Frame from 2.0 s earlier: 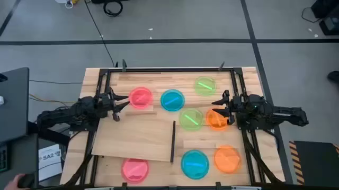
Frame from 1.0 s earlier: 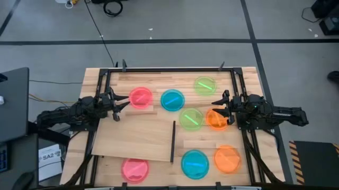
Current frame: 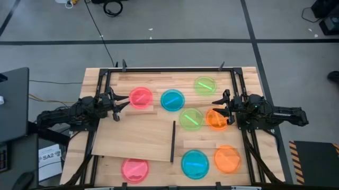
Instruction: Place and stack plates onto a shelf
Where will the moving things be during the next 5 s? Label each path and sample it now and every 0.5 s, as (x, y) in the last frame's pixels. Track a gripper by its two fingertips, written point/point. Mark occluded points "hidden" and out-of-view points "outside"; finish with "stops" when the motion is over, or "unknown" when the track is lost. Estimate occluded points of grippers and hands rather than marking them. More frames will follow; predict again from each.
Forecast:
robot's right gripper: (213, 108)/(212, 103) (213, 110)/(212, 104) (213, 110)/(212, 100) (215, 105)/(213, 96) (219, 98)/(217, 89) (203, 97)/(205, 90) (197, 100)/(200, 94) (195, 107)/(199, 101) (196, 112)/(200, 106) (196, 112)/(199, 107) (196, 112)/(198, 109)

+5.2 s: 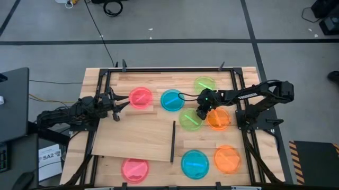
green translucent plate: (191, 119) (191, 119) (191, 119) (192, 119) (192, 119) (191, 114) (190, 107) (187, 99) (178, 105) (168, 115) (158, 132)
robot's right gripper: (196, 112)/(198, 110) (197, 111)/(197, 110) (197, 111)/(197, 110) (197, 110)/(197, 110) (197, 110)/(197, 110) (197, 106)/(197, 106) (197, 97)/(197, 97) (195, 89)/(195, 89) (191, 88)/(191, 88) (174, 98)/(174, 98) (161, 118)/(161, 118)

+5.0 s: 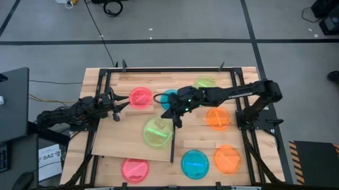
green translucent plate: (158, 132) (153, 137) (155, 139) (156, 139) stops
robot's left gripper: (129, 97)/(130, 102) (129, 97)/(130, 102) (129, 98)/(130, 103) (129, 98)/(130, 103) (129, 98)/(130, 103) (129, 98)/(130, 103) (129, 98)/(130, 103) (129, 98)/(130, 103) (129, 97)/(130, 101) (127, 89)/(129, 93) (130, 77)/(133, 80)
robot's right gripper: (161, 118)/(161, 118) (157, 123)/(157, 123) (158, 124)/(158, 124) (158, 124)/(158, 124) (158, 124)/(158, 124) (158, 124)/(158, 124) (158, 125)/(158, 123) (155, 124)/(156, 121) (159, 126)/(159, 122) (172, 112)/(172, 108) (172, 104)/(171, 100)

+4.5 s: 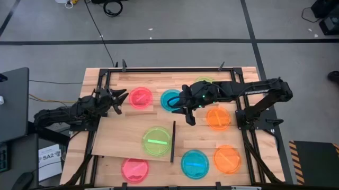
pink translucent plate: (141, 98) (141, 98) (141, 98) (141, 98) (141, 98) (141, 98) (141, 98) (141, 97) (141, 95) (144, 83) (144, 80)
robot's left gripper: (127, 89)/(129, 93) (130, 77)/(133, 80) (131, 75)/(133, 77) (131, 83)/(134, 85) (132, 88)/(134, 89) (131, 90)/(134, 91) (132, 92)/(135, 93) (132, 92)/(133, 92) (132, 89)/(133, 89) (135, 76)/(135, 76) (134, 69)/(134, 69)
robot's right gripper: (172, 112)/(172, 108) (172, 104)/(171, 100) (178, 105)/(178, 101) (181, 108)/(181, 104) (181, 111)/(181, 107) (181, 110)/(181, 107) (181, 110)/(181, 107) (182, 111)/(181, 107) (186, 109)/(186, 105) (190, 109)/(190, 106) (192, 110)/(192, 107)

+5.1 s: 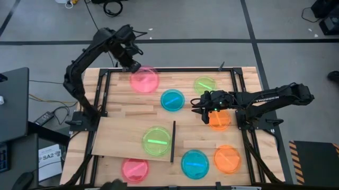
pink translucent plate: (144, 80) (136, 99) (128, 118) (120, 131) (116, 136) stops
robot's left gripper: (135, 71)/(135, 71) (130, 83)/(130, 83) (120, 102)/(120, 102) (107, 123)/(107, 123) (107, 127)/(107, 127) (107, 128)/(107, 128) (106, 127)/(107, 128) (105, 126)/(108, 129) (105, 125)/(109, 129) (109, 122)/(113, 125) (122, 120)/(125, 125)

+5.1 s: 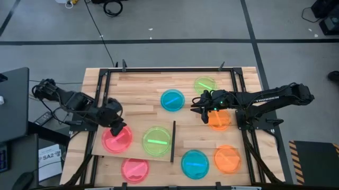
robot's left gripper: (124, 121)/(127, 125) (139, 143)/(139, 150) (141, 159)/(140, 167) (129, 177)/(129, 184) (113, 185)/(115, 189) (115, 181)/(119, 184) (116, 179)/(121, 182) (119, 176)/(124, 178) (117, 172)/(123, 174) (120, 170)/(125, 173) (120, 171)/(125, 173)

